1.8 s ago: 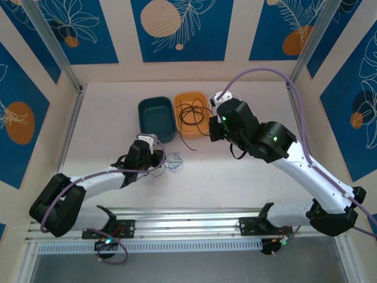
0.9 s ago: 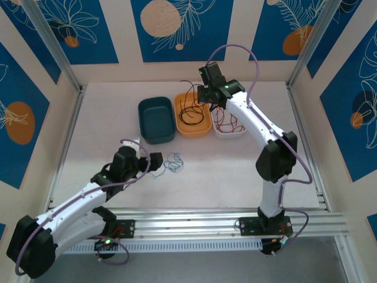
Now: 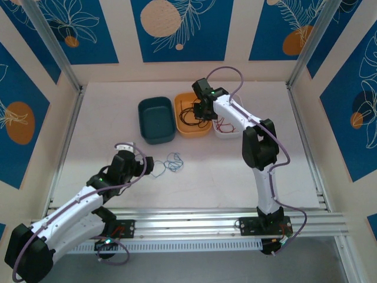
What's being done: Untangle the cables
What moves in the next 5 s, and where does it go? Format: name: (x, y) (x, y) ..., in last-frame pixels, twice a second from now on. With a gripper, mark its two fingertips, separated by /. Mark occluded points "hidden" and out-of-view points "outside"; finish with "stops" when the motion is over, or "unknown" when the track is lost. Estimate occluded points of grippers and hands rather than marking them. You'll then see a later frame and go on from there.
robot's left gripper: (128, 161)/(149, 159) (128, 162)/(148, 160) (124, 163)/(144, 159) (126, 162)/(146, 157) (126, 162)/(146, 157) (126, 161)/(146, 157) (126, 157)/(146, 154) (131, 150)/(147, 148) (129, 156)/(144, 153) stops
robot's right gripper: (201, 117)/(204, 117) (200, 119)/(206, 119) (200, 120)/(207, 119) (203, 127)/(208, 126) (200, 125)/(205, 124) (193, 124)/(198, 123) (189, 115)/(197, 113) (181, 148)/(190, 145) (169, 160)/(177, 157) (170, 159)/(174, 158) (167, 162)/(174, 159)

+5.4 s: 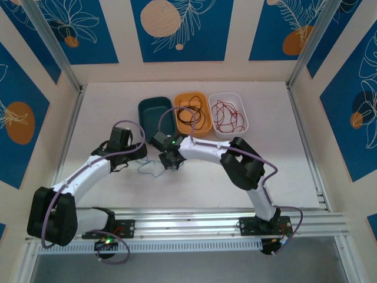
blue cable: (174, 163) (170, 149) (171, 141) (168, 138) (167, 137) (166, 138) (167, 135) (175, 124) (201, 118) (226, 109) (221, 87)
blue cable: (152, 167) (151, 163) (155, 165) (154, 165) (154, 165) (154, 166) (154, 165) (153, 162) (153, 161) (167, 158) (169, 158)
robot's left gripper: (125, 153)/(142, 150) (130, 150)/(146, 147) (141, 145)/(154, 144) (148, 146)/(159, 144) (156, 146)/(163, 143) (161, 152)/(167, 150) (163, 153)/(167, 151) (157, 155)/(157, 155) (142, 160)/(142, 160) (130, 163)/(136, 161) (124, 164)/(142, 159)
robot's right gripper: (172, 161)/(173, 160) (172, 138)/(172, 138) (170, 131)/(170, 131) (166, 131)/(166, 131) (164, 132)/(164, 132) (164, 132)/(164, 132) (160, 132)/(160, 132) (175, 121)/(175, 120) (210, 110)/(210, 110) (235, 88)/(235, 88) (222, 76)/(222, 76)

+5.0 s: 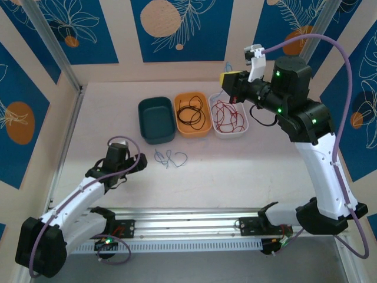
blue cable: (221, 87) (187, 71) (175, 74) (163, 100) (163, 116) (159, 123) stops
blue cable: (169, 158) (169, 158) (169, 158) (169, 158) (169, 158) (169, 158) (169, 158) (169, 158) (169, 158) (169, 158) (160, 154)
robot's left gripper: (125, 164)/(142, 159) (120, 164)/(140, 159) (117, 163)/(137, 158) (115, 164)/(135, 158) (114, 166)/(135, 160) (115, 165)/(136, 160) (116, 165)/(136, 160) (118, 164)/(138, 159) stops
robot's right gripper: (222, 76)/(222, 76) (190, 58)/(190, 58) (176, 51)/(176, 51) (160, 71)/(160, 70) (157, 98)/(157, 98) (155, 121)/(160, 119) (157, 115)/(164, 112) (166, 128)/(175, 125) (170, 153)/(180, 150) (167, 156)/(175, 155) (168, 150)/(168, 150)

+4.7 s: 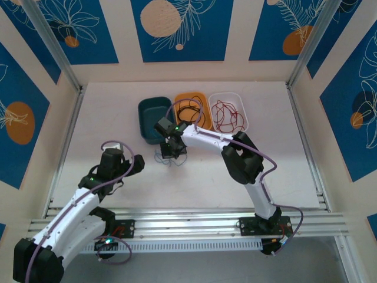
blue cable: (168, 158) (154, 151) (154, 148) (154, 145) (154, 144) (153, 143) (147, 140) (146, 130) (149, 109) (152, 106) (154, 115)
robot's left gripper: (120, 166)/(139, 160) (122, 166)/(141, 159) (123, 148)/(136, 141) (132, 143)/(142, 137) (140, 152)/(147, 148) (147, 151)/(147, 151) (132, 142)/(132, 142) (121, 121)/(121, 121) (132, 87)/(132, 87) (142, 92)/(142, 92) (146, 109)/(154, 109)
robot's right gripper: (171, 155)/(171, 155) (162, 145)/(162, 145) (165, 141)/(165, 141) (165, 137)/(165, 137) (165, 135)/(166, 135) (167, 133)/(167, 133) (189, 125)/(193, 124) (201, 123)/(213, 123) (209, 122)/(231, 124) (212, 122)/(234, 125) (217, 126)/(240, 129)

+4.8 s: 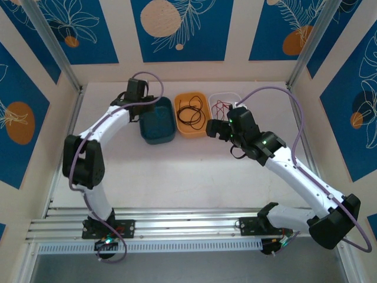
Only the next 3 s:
robot's left gripper: (147, 103)/(147, 103) (144, 108)/(157, 108) (118, 114)/(140, 113) (96, 144)/(119, 142) (100, 143)/(121, 141) (115, 134)/(134, 136) (119, 133)/(137, 136)
robot's right gripper: (213, 124)/(235, 127) (224, 126)/(246, 130) (229, 130)/(252, 132) (238, 132)/(260, 133) (241, 132)/(262, 132) (238, 133)/(258, 131) (239, 131)/(257, 130)

